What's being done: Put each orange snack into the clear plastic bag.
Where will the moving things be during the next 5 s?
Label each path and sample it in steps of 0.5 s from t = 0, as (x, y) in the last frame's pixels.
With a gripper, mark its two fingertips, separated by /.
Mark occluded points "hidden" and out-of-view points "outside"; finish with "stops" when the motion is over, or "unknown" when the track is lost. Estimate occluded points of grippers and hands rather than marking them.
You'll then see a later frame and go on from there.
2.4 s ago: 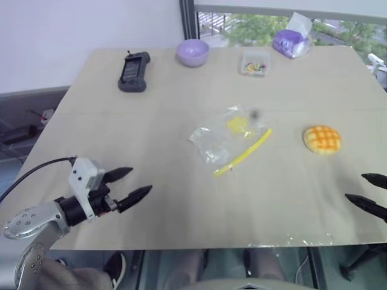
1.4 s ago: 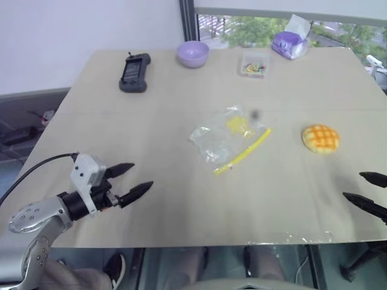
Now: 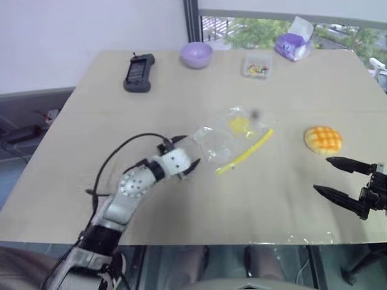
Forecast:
clear plastic bag with yellow zip: (230, 138) (237, 135) (238, 135) (243, 136) (249, 135) (256, 140) (258, 144) (246, 139) (246, 134) (248, 130) (249, 130)
left gripper: (187, 136)/(201, 158) (200, 129)/(212, 152) (202, 152)/(217, 164) (218, 149)/(233, 153) (229, 144)/(234, 143) (231, 149)/(233, 148) (233, 143)/(235, 142) (221, 136)/(223, 134) (229, 128)/(230, 127) (234, 125)/(236, 123) (235, 125)/(237, 124)
right gripper: (325, 159)/(313, 185) (331, 163)/(316, 189) (336, 163)/(320, 188) (338, 158)/(321, 183) (341, 155)/(322, 179) (341, 154)/(321, 177) (334, 160)/(314, 183) (312, 154)/(294, 177) (295, 143)/(278, 165) (283, 134)/(266, 156) (280, 130)/(265, 151)

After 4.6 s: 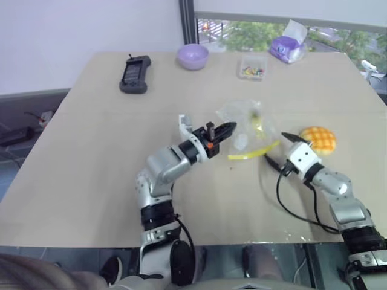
clear plastic bag with yellow zip: (248, 130) (249, 130) (251, 132) (252, 134) (259, 138) (255, 113) (251, 115) stops
round orange bun: (319, 140) (319, 140) (319, 140) (316, 139) (314, 137) (316, 132) (313, 132) (311, 132) (311, 132) (310, 133) hidden
left gripper: (235, 124)/(236, 123) (235, 125)/(237, 124) (236, 127)/(238, 126) (229, 138)/(232, 139) (200, 129)/(204, 130) (226, 130)/(234, 144) (228, 126)/(239, 141) (231, 125)/(241, 139) (233, 127)/(240, 136) (234, 129)/(238, 133) (235, 132)/(237, 134)
right gripper: (281, 133)/(264, 154) (280, 129)/(266, 151) (279, 132)/(275, 139) (287, 127)/(286, 131) (293, 118)/(291, 121) (285, 115)/(282, 118) (278, 116)/(276, 118) (275, 116)/(272, 120) (280, 118)/(273, 126) (285, 119)/(273, 132) (279, 118)/(266, 132)

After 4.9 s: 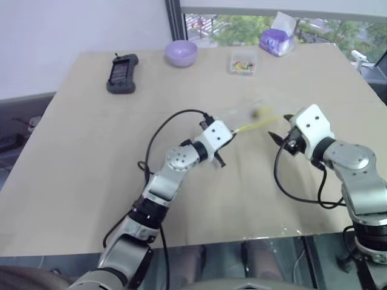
clear plastic bag with yellow zip: (250, 117) (251, 119) (251, 120) (249, 126) (250, 133) (251, 131) (253, 126) (255, 122) (256, 119) stops
round orange bun: hidden (311, 133) (311, 133) (311, 133) (311, 133) (311, 133) (311, 133) (312, 134) (311, 133) (308, 133) (301, 133)
left gripper: (234, 131)/(236, 134) (237, 134)/(239, 136) (239, 137)/(241, 139) (245, 144)/(247, 146) (250, 149)/(251, 152) (247, 144)/(248, 146) (241, 136)/(243, 138) (237, 129)/(239, 131) (235, 127)/(237, 129) stops
right gripper: (283, 116)/(268, 132) (263, 124)/(256, 131) (254, 127)/(251, 130) (260, 133)/(257, 136) (259, 127)/(256, 148) (268, 122)/(259, 147) (279, 118)/(264, 143) (301, 111)/(279, 133) (312, 125)/(298, 131) (314, 130)/(302, 131) (307, 129)/(293, 135)

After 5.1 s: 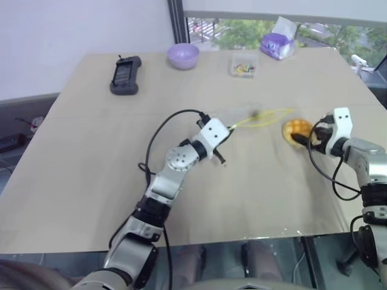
clear plastic bag with yellow zip: (255, 118) (255, 118) (256, 115) (256, 118) (258, 123) (263, 128) (267, 127) (268, 126) (267, 126) (268, 123) (279, 110)
round orange bun: (300, 133) (305, 136) (308, 116) (293, 127) (279, 133) (270, 130) (269, 128) (267, 127) (267, 127) (268, 123) (278, 110)
left gripper: (232, 126)/(235, 129) (232, 126)/(234, 128) (235, 125)/(237, 127) (241, 130)/(243, 133) (250, 136)/(252, 139) (261, 141)/(263, 144) (262, 137)/(264, 139) (256, 129)/(258, 131) (255, 129)/(257, 132) (254, 124)/(256, 127) (255, 101)/(257, 104)
right gripper: (306, 129)/(291, 135) (307, 135)/(304, 135) (313, 112)/(308, 117) (297, 124)/(292, 127) (284, 129)/(280, 132) (272, 127)/(268, 130) (279, 126)/(271, 134) (299, 126)/(285, 143) (301, 115)/(289, 139) (296, 123)/(294, 126) (312, 92)/(310, 96)

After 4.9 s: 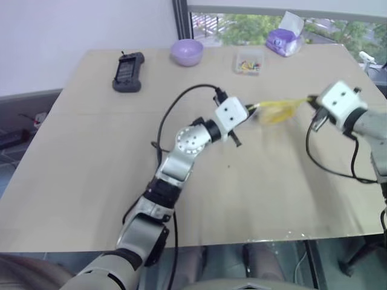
clear plastic bag with yellow zip: (278, 113) (284, 98) (273, 124) (273, 127) (272, 128) (272, 128) (272, 129) (270, 129) (268, 129) (265, 124) (264, 123)
round orange bun: (276, 112) (287, 101) (274, 130) (275, 130) (274, 130) (274, 130) (273, 130) (273, 130) (272, 130) (271, 127) (270, 127)
left gripper: (255, 105)/(256, 108) (258, 87)/(259, 90) (254, 109)/(256, 112) (256, 117)/(258, 120) (257, 118)/(259, 121) (256, 118)/(257, 121) (255, 119)/(256, 121) (252, 119)/(253, 122) (249, 120)/(250, 122) (240, 107)/(241, 110) (237, 104)/(238, 108)
right gripper: (309, 97)/(307, 100) (322, 71)/(321, 77) (297, 109)/(290, 130) (267, 106)/(264, 129) (256, 115)/(255, 127) (255, 116)/(255, 124) (255, 117)/(255, 121) (263, 115)/(262, 119) (271, 113)/(270, 117) (290, 104)/(289, 108) (298, 102)/(297, 106)

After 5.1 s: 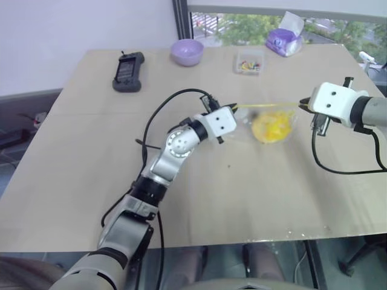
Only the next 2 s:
clear plastic bag with yellow zip: (264, 123) (274, 78) (258, 127) (259, 154) (256, 157)
round orange bun: (270, 127) (279, 83) (268, 129) (270, 150) (268, 151)
left gripper: (236, 104)/(238, 108) (242, 62)/(244, 66) (232, 131)/(233, 134) (225, 144)/(230, 155) (177, 150)/(183, 159)
right gripper: (299, 101)/(298, 106) (314, 51)/(312, 56) (294, 142)/(294, 146) (310, 167)/(307, 181) (339, 164)/(332, 176)

